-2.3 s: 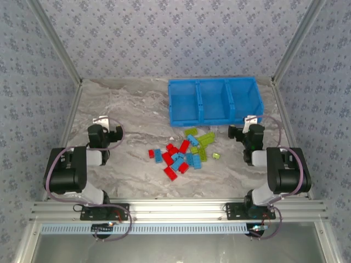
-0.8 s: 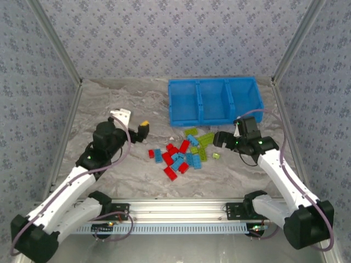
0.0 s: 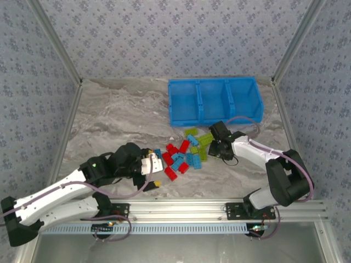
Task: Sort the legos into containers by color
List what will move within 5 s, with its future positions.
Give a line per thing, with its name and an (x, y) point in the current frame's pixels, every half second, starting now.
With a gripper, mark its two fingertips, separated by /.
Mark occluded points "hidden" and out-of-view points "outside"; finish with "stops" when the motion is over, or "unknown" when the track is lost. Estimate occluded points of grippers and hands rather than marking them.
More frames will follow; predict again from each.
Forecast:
long red brick: (184, 146) (184, 146) (184, 146) (184, 146) (184, 146) (184, 146) hidden hidden hidden (186, 109) (186, 109)
robot's left gripper: (154, 158)/(159, 181) (147, 152)/(154, 175) (143, 149)/(152, 171) (141, 147)/(152, 169) (141, 137)/(162, 145) (173, 140)/(188, 143) (182, 146)/(187, 147) (182, 112)/(188, 112) (181, 98)/(189, 98) (179, 98)/(188, 100) (140, 132)/(152, 145)
robot's right gripper: (213, 152)/(222, 155) (227, 137)/(232, 140) (246, 100)/(250, 103) (242, 96)/(251, 102) (212, 129)/(227, 132) (215, 156)/(232, 159) (216, 156)/(234, 159) (217, 155)/(235, 159) (218, 155)/(236, 159) (218, 153)/(238, 156) (197, 144)/(211, 141)

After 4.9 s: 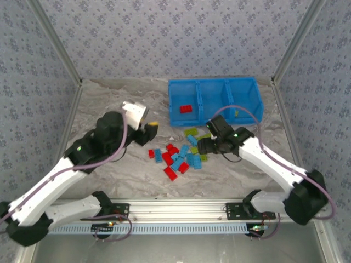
long blue brick: (192, 140) (192, 140) (192, 140) hidden (212, 108) hidden hidden (211, 108) stops
robot's left gripper: (145, 116)/(157, 123) (139, 154)/(149, 174) (141, 156)/(151, 176) (139, 153)/(150, 172) (137, 151)/(149, 170) (137, 150)/(149, 169) (138, 151)/(149, 171) (137, 151)/(148, 171) (137, 151)/(148, 171) (139, 152)/(149, 173) (134, 150)/(146, 171)
robot's right gripper: (202, 148)/(218, 146) (190, 139)/(198, 136) (191, 139)/(194, 138) (203, 112)/(206, 112) (212, 100)/(217, 100) (215, 94)/(224, 95) (187, 136)/(206, 134) (182, 133)/(199, 130) (186, 133)/(196, 132) (204, 115)/(216, 116) (242, 95)/(251, 100)

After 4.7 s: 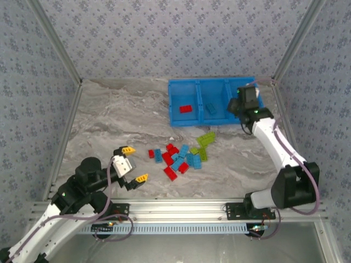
small red brick: (151, 154) (151, 154) (151, 154) (151, 154) (151, 154) hidden hidden hidden (190, 116) stops
robot's left gripper: (136, 152)/(147, 173) (134, 150)/(146, 170) (130, 142)/(146, 158) (129, 144)/(148, 140) (143, 152)/(155, 148) (146, 154)/(150, 153) (163, 132)/(167, 132) (187, 103)/(190, 103) (179, 103)/(189, 102) (141, 132)/(152, 139) (130, 157)/(140, 175)
robot's right gripper: (233, 105)/(244, 109) (239, 94)/(250, 101) (240, 95)/(254, 105) (199, 141)/(217, 140) (189, 163)/(208, 158) (189, 164)/(207, 159) (187, 152)/(207, 146) (197, 140)/(218, 136) (205, 144)/(226, 142) (176, 155)/(193, 152) (150, 153)/(162, 149)

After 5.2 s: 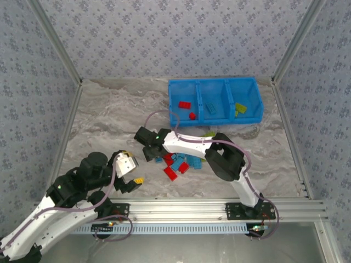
long blue brick: (158, 156) (162, 154) hidden (218, 97) hidden (218, 96) stops
small red brick: hidden hidden (169, 147) (169, 147) (169, 147) (169, 147) hidden hidden hidden (186, 113) (186, 113)
robot's left gripper: (133, 158)/(143, 177) (137, 157)/(147, 178) (146, 137)/(162, 149) (144, 137)/(163, 135) (157, 141)/(173, 137) (167, 146)/(175, 144) (166, 144)/(171, 143) (182, 101)/(186, 101) (179, 97)/(188, 98) (164, 117)/(175, 134) (162, 146)/(163, 170)
robot's right gripper: (151, 154)/(163, 150) (158, 152)/(163, 150) (211, 100)/(216, 101) (213, 95)/(222, 96) (205, 105)/(220, 106) (203, 132)/(220, 131) (203, 132)/(220, 131) (205, 132)/(222, 132) (211, 135)/(228, 136) (207, 141)/(222, 148) (201, 137)/(210, 144)

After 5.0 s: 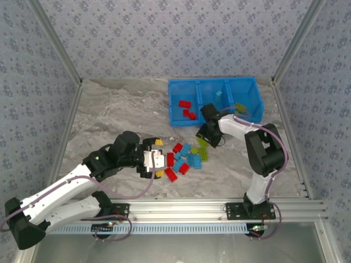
long green brick: (202, 142) (208, 140) (218, 133) (229, 125) (240, 116) (243, 115) stops
robot's left gripper: (162, 146)/(163, 170) (163, 144)/(164, 167) (163, 137)/(167, 161) (163, 137)/(167, 161) (160, 136)/(165, 159) (159, 130)/(166, 151) (162, 129)/(176, 134) (173, 154)/(182, 157) (176, 153)/(182, 156) (177, 154)/(181, 156) (199, 122)/(202, 124)
robot's right gripper: (201, 137)/(210, 144) (208, 137)/(213, 141) (228, 129)/(234, 132) (248, 99)/(254, 103) (244, 98)/(255, 102) (213, 136)/(225, 137) (199, 149)/(213, 150) (209, 151)/(224, 155) (210, 152)/(225, 156) (211, 151)/(226, 155) (216, 138)/(232, 145)

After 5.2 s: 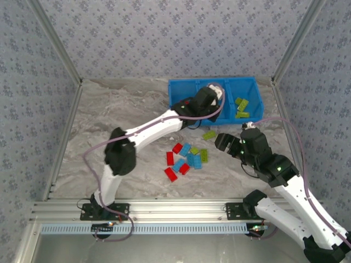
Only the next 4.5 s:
long green brick: (209, 135) (209, 135) (209, 135) (209, 135) (209, 135) (209, 135) (215, 143) hidden hidden (246, 112)
robot's left gripper: (214, 106)/(217, 108) (215, 93)/(222, 96) (213, 89)/(221, 95) (179, 113)/(192, 125) (166, 139)/(176, 160) (167, 140)/(176, 162) (168, 140)/(177, 162) (170, 141)/(178, 162) (170, 141)/(179, 162) (153, 134)/(172, 140)
robot's right gripper: (219, 138)/(234, 145) (225, 143)/(241, 150) (221, 142)/(239, 151) (206, 136)/(222, 145) (202, 131)/(213, 136) (205, 133)/(214, 138) (213, 142)/(219, 145) (230, 139)/(237, 142) (249, 98)/(256, 102) (244, 99)/(255, 106)

